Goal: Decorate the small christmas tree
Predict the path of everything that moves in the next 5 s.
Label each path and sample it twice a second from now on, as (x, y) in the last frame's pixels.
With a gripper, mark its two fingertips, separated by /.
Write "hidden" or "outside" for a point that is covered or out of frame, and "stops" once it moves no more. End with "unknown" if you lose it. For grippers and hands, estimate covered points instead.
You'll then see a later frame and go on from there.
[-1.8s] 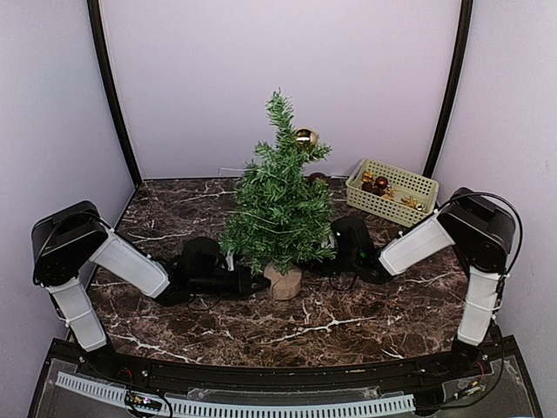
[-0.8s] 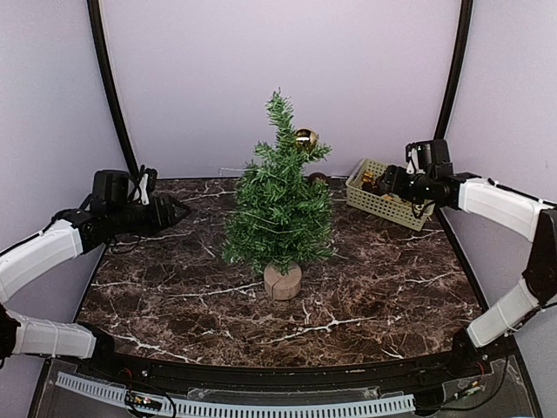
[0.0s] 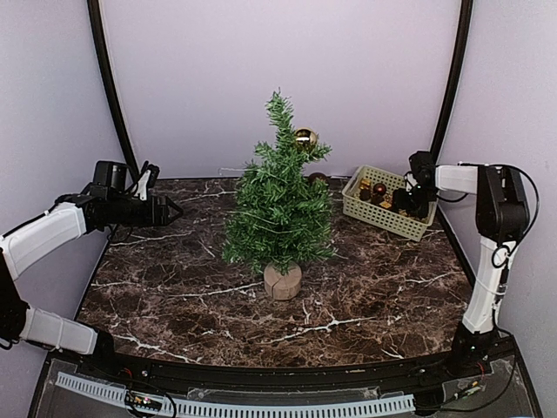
pale green plastic basket: (389, 203) (383, 223) (378, 239) stops
dark red ball ornament: (379, 189) hidden hidden hidden hidden hidden (391, 185) (367, 197) (335, 213) (293, 224) (248, 235)
robot's left gripper: (164, 215)/(182, 213) (162, 214)/(180, 212) (161, 214)/(179, 212) (160, 214)/(178, 212) (159, 214)/(177, 212) (158, 214)/(176, 211) (156, 212)/(174, 209) (174, 214)/(188, 216) (189, 226)/(198, 228) (208, 227)/(215, 235) (223, 250)/(230, 264)
robot's right gripper: (392, 210)/(410, 214) (361, 243)/(379, 248) (363, 213)/(380, 215) (365, 217)/(378, 215) (371, 222)/(386, 220) (370, 225)/(383, 223) (378, 195)/(392, 195) (376, 170)/(389, 172) (326, 204)/(339, 203) (281, 196)/(300, 193) (232, 228)/(254, 222)

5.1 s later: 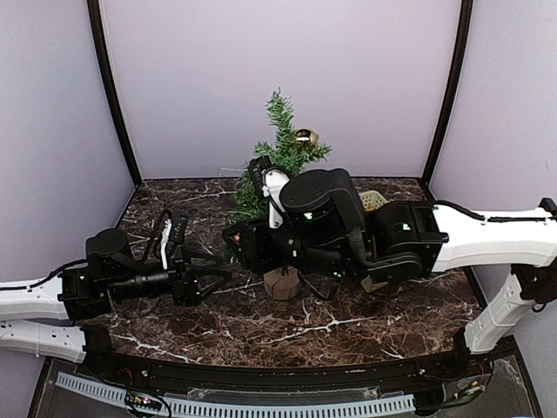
robot's left gripper: (223, 261)/(231, 276) (232, 267)/(239, 283) (244, 263)/(252, 281) (253, 263)/(258, 272) (253, 262)/(253, 262) (253, 262)/(253, 262) (254, 262)/(254, 262) (253, 260)/(253, 260) (251, 256)/(251, 256) (251, 253)/(251, 253) (259, 255)/(259, 255)
robot's right gripper: (226, 233)/(248, 227) (238, 229)/(264, 226) (240, 225)/(267, 223) (239, 223)/(265, 221) (237, 221)/(264, 219) (238, 223)/(264, 221) (242, 224)/(268, 223) (239, 220)/(265, 219) (242, 218)/(268, 217) (244, 215)/(271, 215) (244, 221)/(270, 219)

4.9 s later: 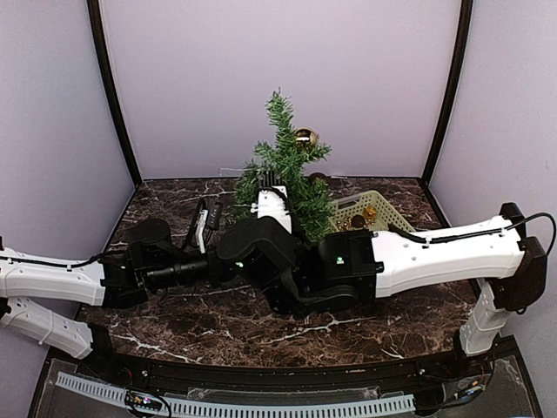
dark red ball ornament: hidden hidden hidden hidden (278, 264) hidden (269, 408) (282, 361) (272, 331) (238, 327) (228, 350)
robot's left gripper: (258, 255)/(258, 255) (264, 252)/(264, 252) (266, 254)/(266, 254) (262, 252)/(265, 253) (244, 249)/(250, 250) (227, 247)/(236, 249) (215, 282)/(228, 284) (221, 296)/(235, 297) (223, 296)/(237, 296) (227, 311)/(239, 312) (230, 321)/(247, 324)
robot's right gripper: (244, 221)/(270, 219) (252, 223)/(277, 222) (256, 222)/(281, 221) (253, 224)/(287, 223) (253, 214)/(296, 213) (272, 218)/(315, 217) (310, 251)/(345, 243) (306, 320)/(329, 304) (283, 339)/(302, 320) (268, 324)/(289, 305) (267, 323)/(288, 307)

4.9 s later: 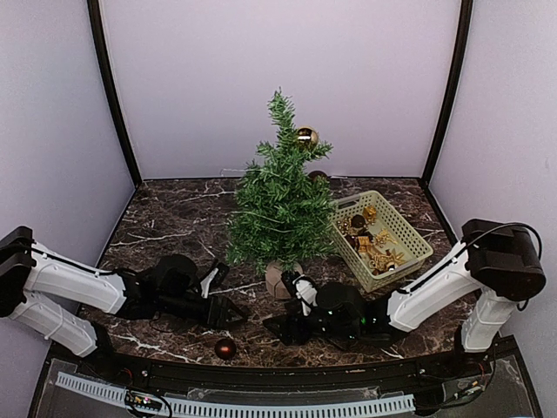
dark red ball ornament: (225, 348) (240, 358) (241, 358) (239, 358) (235, 358) (237, 347) (244, 312) (250, 273) (254, 259) (250, 254) (246, 266)
robot's left gripper: (232, 318)/(247, 320) (229, 339)/(248, 345) (239, 349)/(259, 357) (230, 350)/(253, 363) (225, 355)/(244, 368) (227, 354)/(242, 364) (237, 307)/(248, 310) (246, 265)/(251, 266) (250, 262)/(252, 262) (249, 259)/(251, 258) (240, 273)/(246, 273)
robot's right gripper: (265, 322)/(286, 306) (270, 323)/(291, 308) (272, 323)/(292, 308) (273, 321)/(294, 306) (275, 319)/(296, 306) (281, 314)/(302, 302) (307, 287)/(318, 281) (281, 303)/(286, 293) (258, 291)/(262, 281) (258, 282)/(258, 282) (263, 286)/(263, 286)

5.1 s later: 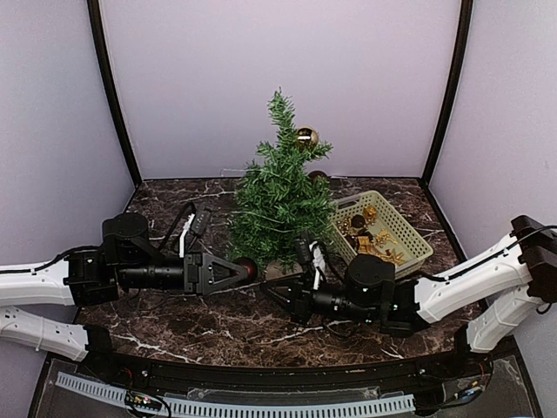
dark red ball ornament: (245, 270) (244, 261) (257, 269) (261, 265) (250, 252) (248, 247) (250, 244) (249, 243) (249, 249) (251, 248) (252, 246)
robot's left gripper: (240, 272)/(246, 272) (240, 264)/(245, 264) (255, 271)/(258, 274) (260, 267)/(263, 271) (244, 250)/(248, 253) (245, 249)/(250, 252) (247, 243)/(251, 247) (247, 245)/(249, 249) (247, 250)/(250, 254) (248, 250)/(251, 253) (247, 246)/(251, 248)
robot's right gripper: (261, 287)/(261, 287) (258, 281)/(258, 281) (277, 281)/(277, 281) (287, 282)/(287, 282) (273, 260)/(273, 260) (272, 263)/(272, 263) (270, 260)/(270, 260) (265, 268)/(265, 268) (268, 269)/(268, 269) (270, 269)/(270, 269) (270, 264)/(270, 264)

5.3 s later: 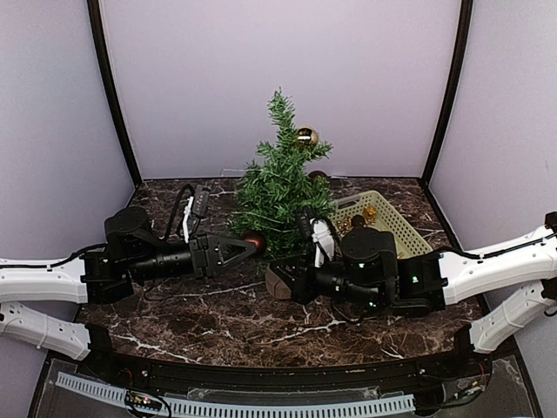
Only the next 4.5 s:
dark red ball ornament: (253, 244) (256, 240) (259, 236) (259, 235) (261, 235) (265, 235) (260, 259) (258, 275) stops
robot's left gripper: (250, 244)/(254, 247) (252, 240)/(256, 242) (255, 237)/(258, 238) (256, 238)/(261, 238) (259, 235)/(264, 235) (259, 235)/(265, 235) (236, 231)/(243, 231) (216, 242)/(229, 241) (184, 237)/(200, 231) (159, 213)/(177, 210)
robot's right gripper: (272, 265)/(272, 265) (277, 258)/(277, 258) (280, 252)/(280, 252) (282, 250)/(282, 250) (284, 251)/(284, 251) (284, 252)/(285, 252) (289, 251)/(298, 250) (311, 246)/(327, 241) (366, 221)/(388, 223) (383, 212)/(397, 215)

